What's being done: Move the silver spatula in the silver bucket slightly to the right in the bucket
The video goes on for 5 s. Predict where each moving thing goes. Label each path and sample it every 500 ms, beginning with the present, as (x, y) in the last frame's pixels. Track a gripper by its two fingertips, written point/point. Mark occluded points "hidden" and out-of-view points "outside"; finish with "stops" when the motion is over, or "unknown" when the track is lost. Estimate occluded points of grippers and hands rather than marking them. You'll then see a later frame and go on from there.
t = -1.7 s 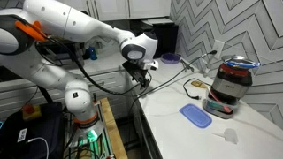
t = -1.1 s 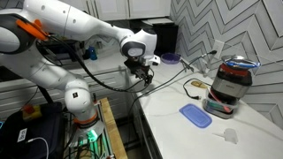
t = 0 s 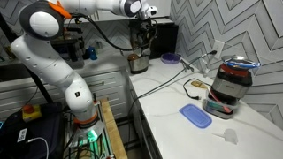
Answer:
gripper: (156, 40)/(146, 39) (155, 43)/(147, 41) (151, 51)/(145, 47) (150, 50)/(144, 46) (151, 50)/(146, 47) (150, 52)/(147, 50) (149, 52)/(149, 52) (149, 47)/(148, 47) (150, 40)/(150, 40) (150, 38)/(150, 38) (148, 41)/(147, 41)

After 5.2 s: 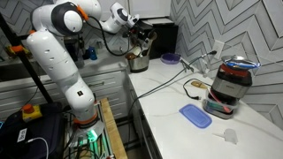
brown wooden spoon: (134, 59) (130, 58) (128, 58) stops
gripper: (148, 42)/(148, 42) (148, 47)/(148, 47) (146, 50)/(144, 50) (147, 40)/(143, 40) (146, 36)/(145, 34) (150, 38)/(147, 35) (155, 52)/(151, 45) (153, 52)/(149, 45) (154, 53)/(150, 48) (152, 54)/(151, 53) (151, 46)/(151, 46)

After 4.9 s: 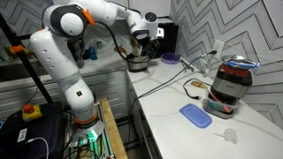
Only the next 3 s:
gripper: (151, 47)/(151, 47) (149, 40)/(148, 40) (148, 40)/(147, 40) (147, 38)/(147, 38) (146, 36)/(144, 35) (151, 33)/(146, 28) (160, 34)/(154, 24)

